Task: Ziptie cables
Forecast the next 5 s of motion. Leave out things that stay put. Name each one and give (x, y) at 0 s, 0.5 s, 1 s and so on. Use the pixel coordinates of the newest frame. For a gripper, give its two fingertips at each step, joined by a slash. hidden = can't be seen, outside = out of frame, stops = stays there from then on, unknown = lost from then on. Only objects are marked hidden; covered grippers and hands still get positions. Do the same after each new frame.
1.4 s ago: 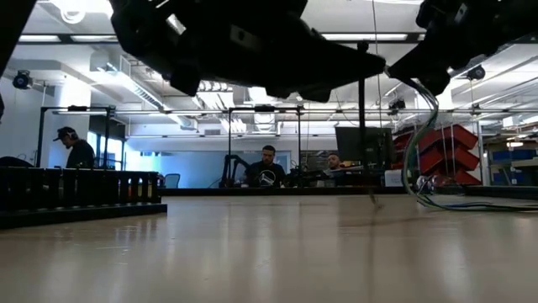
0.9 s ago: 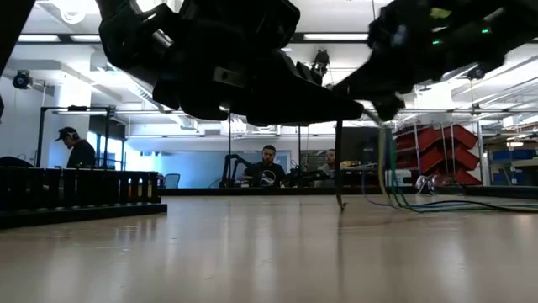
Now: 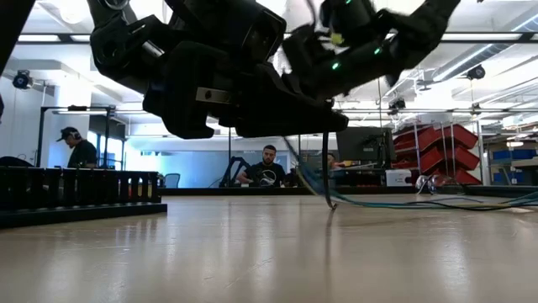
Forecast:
left gripper: (348, 124)/(346, 120) (348, 125)/(345, 120) (347, 126)/(345, 121) (347, 127)/(345, 123) (348, 130)/(345, 125) (348, 132)/(346, 128) (348, 132)/(346, 128) (349, 132)/(347, 128) (350, 134)/(348, 129) (349, 137)/(347, 132) (345, 140)/(343, 135)
right gripper: (276, 118)/(272, 113) (303, 142)/(298, 133) (329, 166)/(323, 152) (346, 183)/(337, 167) (346, 190)/(336, 174) (347, 198)/(335, 182) (344, 192)/(337, 181) (341, 186)/(337, 180) (338, 181)/(335, 177) (338, 174)/(335, 170) (335, 159)/(333, 155)

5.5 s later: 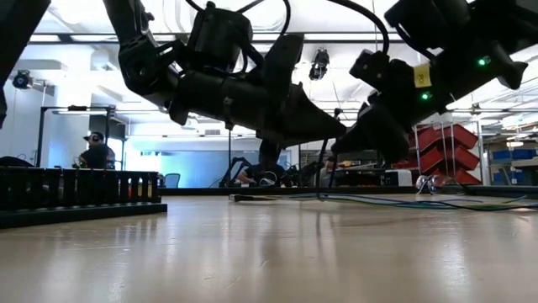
black zip tie: (327, 160) (326, 157) (326, 154) (325, 151) (324, 148) stops
right gripper: (334, 152)/(331, 148) (331, 148)/(329, 144) (328, 143)/(326, 139) (325, 139)/(323, 135) (322, 137)/(320, 133) (321, 136)/(319, 132) (322, 134)/(320, 130) (321, 136)/(319, 131) (319, 140)/(318, 136) stops

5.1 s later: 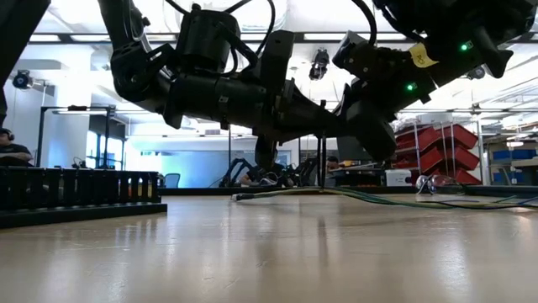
black zip tie: (321, 148) (321, 148) (322, 147) (322, 145) (323, 144) (323, 142) (323, 140) (324, 137) (324, 132) stops
left gripper: (341, 127)/(340, 122) (341, 127)/(340, 122) (341, 127)/(340, 122) (341, 127)/(339, 122) (340, 126)/(339, 121) (340, 124)/(339, 119) (340, 123)/(339, 117) (340, 121)/(339, 116) (340, 117)/(339, 112) (341, 113)/(340, 108) (341, 116)/(340, 107)
right gripper: (316, 136)/(314, 132) (317, 138)/(315, 134) (318, 136)/(316, 132) (319, 133)/(317, 128) (320, 129)/(319, 125) (321, 125)/(319, 121) (321, 122)/(319, 117) (321, 117)/(319, 112) (321, 110)/(320, 105) (322, 106)/(320, 101) (322, 104)/(320, 98)

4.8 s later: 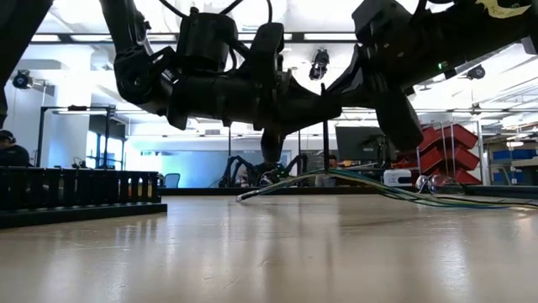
black zip tie: (325, 130) (325, 129) (324, 133) (320, 161) (321, 163) (322, 164) (322, 164) (322, 164) (325, 163) stops
bundle of coloured cables: (385, 188) (385, 188) (380, 191) (386, 203) stops
left gripper: (341, 113)/(340, 108) (340, 120)/(340, 107) (322, 116)/(324, 97) (321, 117)/(324, 108) (320, 124)/(320, 118) (321, 126)/(319, 122) (325, 120)/(324, 116) (325, 119)/(324, 116) (323, 121)/(323, 117) (324, 120)/(324, 116) (326, 117)/(325, 113)
right gripper: (322, 104)/(320, 98) (322, 104)/(320, 98) (322, 115)/(321, 110) (315, 139)/(314, 134) (316, 141)/(315, 136) (317, 143)/(315, 138) (316, 143)/(315, 137) (316, 143)/(314, 137) (321, 146)/(318, 137) (323, 143)/(319, 133) (319, 135)/(316, 127)

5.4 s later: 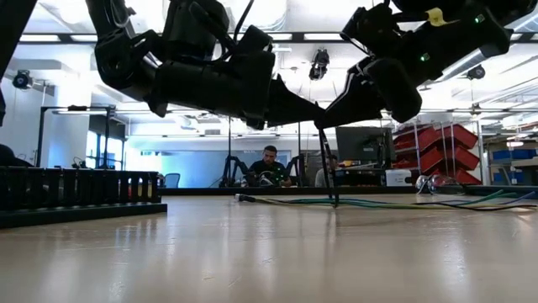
black zip tie: (328, 161) (321, 168) (325, 166) (330, 165) (341, 166) (373, 166) (409, 166) (421, 164) (425, 163) stops
bundle of coloured cables: (386, 203) (385, 204) (376, 203) (368, 203) (367, 205) (367, 205) (370, 205) (375, 205) stops
left gripper: (327, 115)/(326, 111) (329, 86)/(328, 82) (326, 98)/(326, 93) (323, 108)/(324, 103) (321, 113)/(322, 106) (323, 111)/(324, 104) (345, 111)/(346, 105) (388, 117)/(388, 111) (410, 115)/(409, 106) (432, 124)/(429, 112) (438, 128)/(436, 118)
right gripper: (317, 128)/(314, 122) (320, 150)/(318, 145) (324, 140)/(321, 134) (329, 132)/(325, 126) (345, 134)/(342, 126) (380, 128)/(378, 120) (411, 131)/(407, 126) (426, 129)/(421, 125) (431, 126)/(427, 123) stops

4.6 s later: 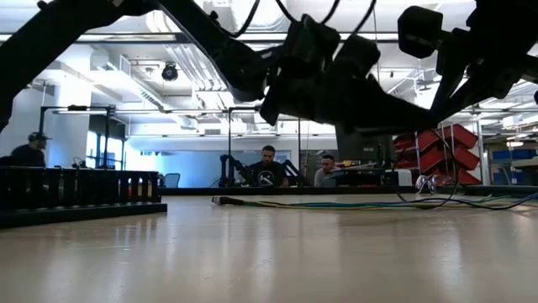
left gripper: (437, 126)/(434, 114) (439, 128)/(436, 119) (438, 132)/(435, 125) (436, 136)/(435, 131) (439, 128)/(438, 123) (439, 128)/(438, 123) (439, 129)/(439, 124) (437, 133)/(437, 128) stops
right gripper: (432, 125)/(428, 121) (431, 125)/(427, 121) (430, 123)/(426, 120) (430, 122)/(425, 118) (430, 123)/(425, 119) (431, 100)/(419, 97) (432, 77)/(413, 75) (436, 99)/(423, 96) (440, 121)/(433, 116) (438, 126)/(433, 121) (435, 123)/(431, 117)

